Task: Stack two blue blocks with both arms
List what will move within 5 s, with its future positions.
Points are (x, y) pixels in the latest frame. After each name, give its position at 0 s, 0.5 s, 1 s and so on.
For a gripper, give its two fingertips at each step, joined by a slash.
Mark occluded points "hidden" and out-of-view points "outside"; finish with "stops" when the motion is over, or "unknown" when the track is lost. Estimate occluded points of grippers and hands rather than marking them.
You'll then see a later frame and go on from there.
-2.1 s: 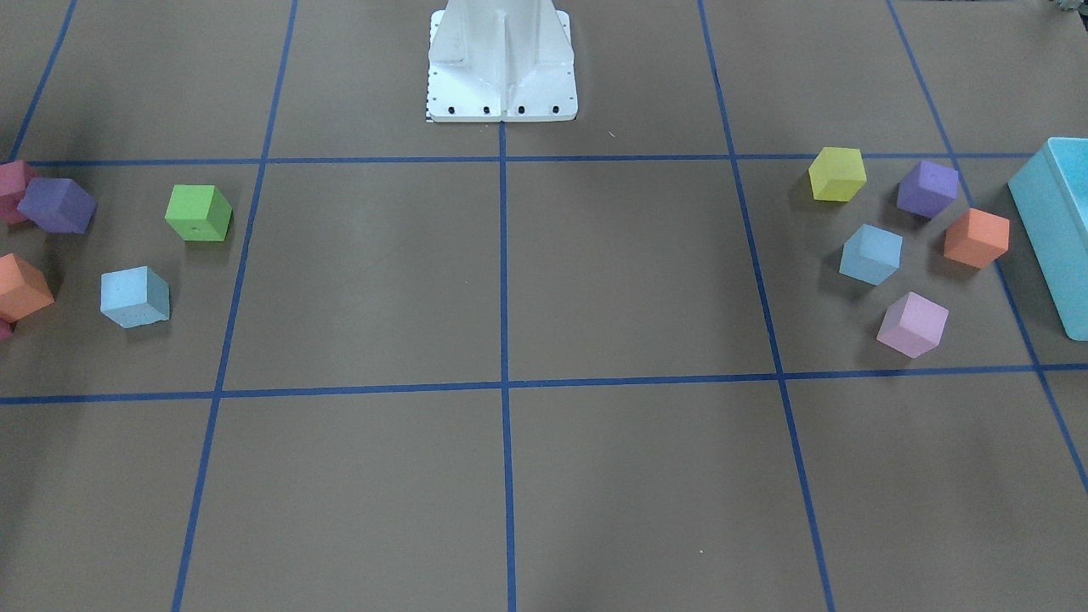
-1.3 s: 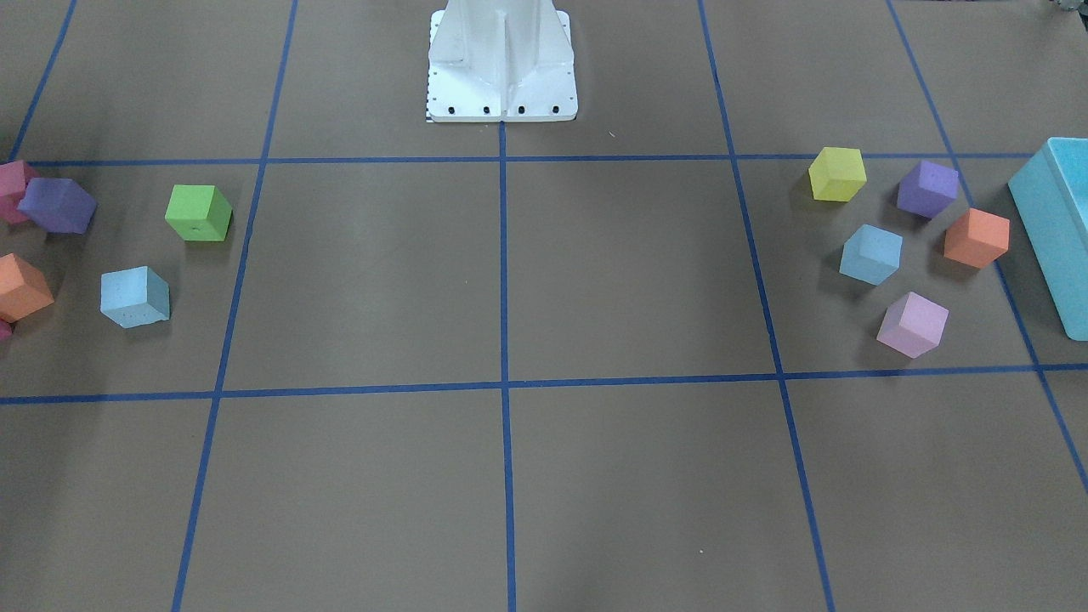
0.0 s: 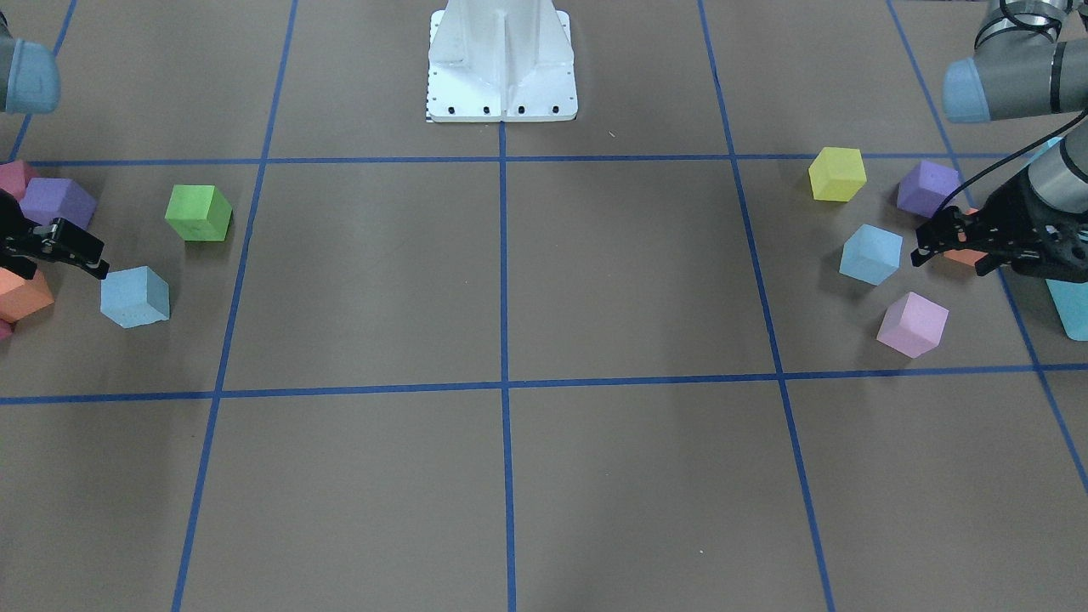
robot's left gripper: (976, 271)/(916, 261) (958, 266)/(900, 253) (955, 259)/(898, 245) (952, 256)/(895, 242) (952, 254)/(896, 240) (952, 254)/(896, 240) (951, 254)/(895, 240) (943, 252)/(887, 237) (933, 251)/(877, 235) (923, 253)/(867, 236) (917, 255)/(861, 237)
robot's right gripper: (104, 274)/(37, 274) (132, 275)/(67, 275) (148, 281)/(83, 285) (151, 283)/(86, 290) (157, 282)/(93, 291) (157, 283)/(93, 293) (159, 287)/(95, 298) (161, 289)/(99, 299) (165, 289)/(104, 299) (169, 295)/(112, 305) (168, 299)/(122, 307)

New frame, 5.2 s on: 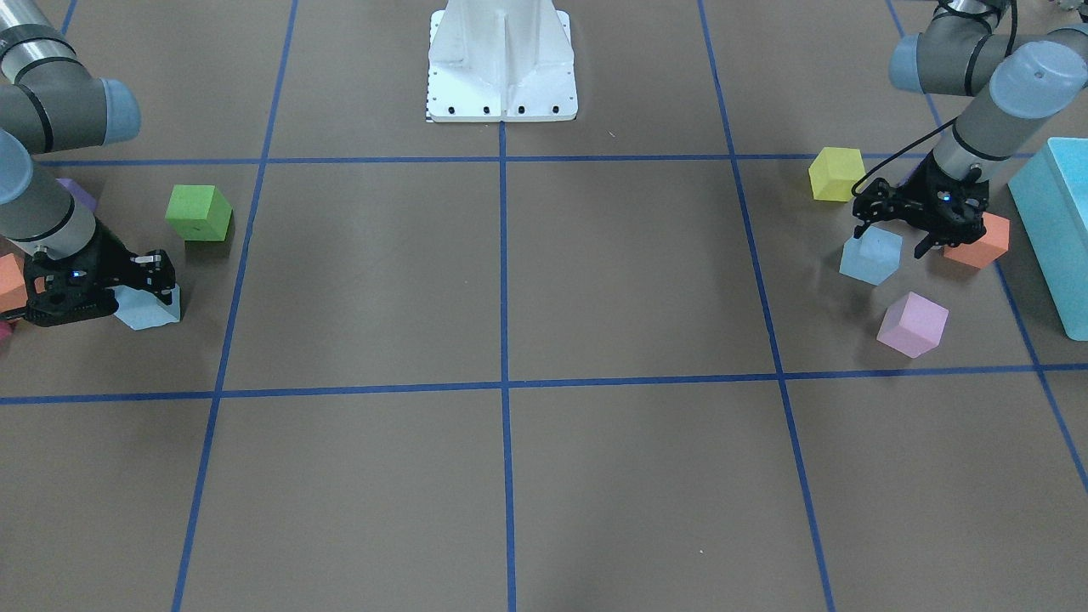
light blue block: (146, 299) (173, 298) (202, 297) (282, 280) (376, 264) (425, 271) (462, 285) (499, 298) (510, 306) stops
light blue block: (870, 253) (870, 253) (870, 253) (867, 255) (855, 244) (822, 247) (784, 254) (746, 261) (700, 268) (652, 274) (605, 280)
robot's left gripper: (913, 255)/(858, 236) (907, 256)/(853, 238) (894, 264)/(848, 248) (888, 267)/(848, 253) (878, 259)/(840, 247) (851, 242)/(810, 233) (806, 248)/(761, 247) (771, 262)/(726, 265) (743, 264)/(699, 270) (699, 272)/(654, 278) (622, 278)/(576, 284)
robot's right gripper: (169, 302)/(127, 309) (185, 307)/(146, 315) (222, 299)/(180, 306) (300, 283)/(259, 288) (394, 265)/(356, 268) (459, 270)/(422, 272) (504, 303)/(467, 304) (524, 307)/(487, 308) (530, 308)/(487, 309) (523, 324)/(460, 326) (473, 350)/(405, 355)

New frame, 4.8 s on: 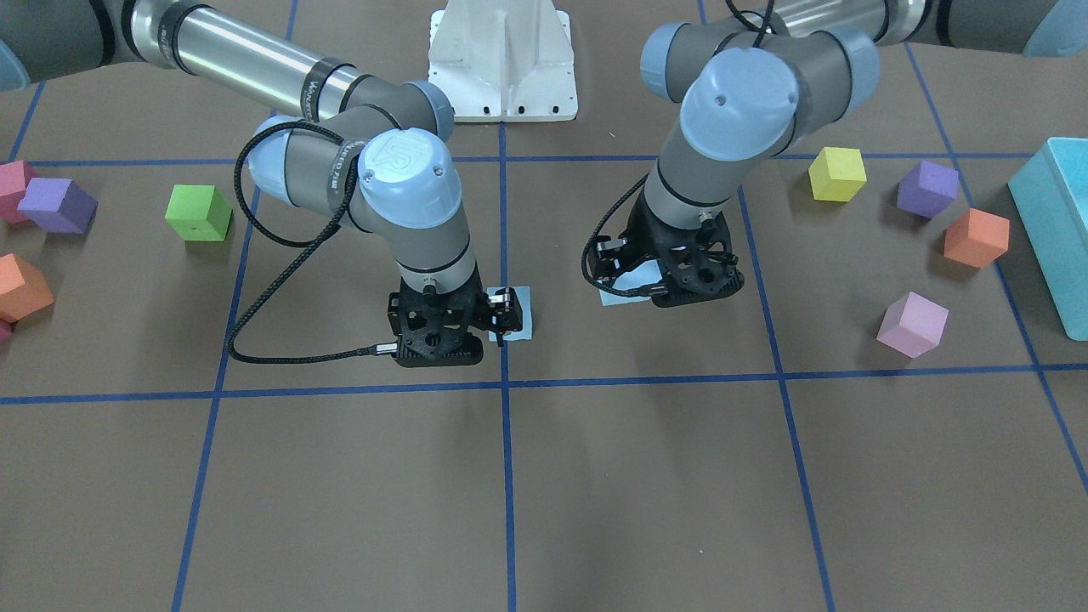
light blue block: (626, 277) (581, 284) (537, 291) (525, 293) (516, 295) stops
robot's left gripper: (655, 276)/(609, 282) (586, 282)/(540, 287) (562, 292)/(516, 295) (544, 300)/(498, 304) (539, 300)/(492, 304) (547, 299)/(482, 302) (618, 309)/(549, 303) (828, 311)/(754, 290) (1049, 305)/(973, 282) outside outside
robot's right gripper: (498, 341)/(432, 344) (447, 359)/(379, 365) (432, 366)/(364, 372) (428, 368)/(360, 375) (428, 368)/(360, 375) (423, 370)/(354, 378) (322, 360)/(249, 369) (163, 325)/(88, 329) (3, 273)/outside outside outside

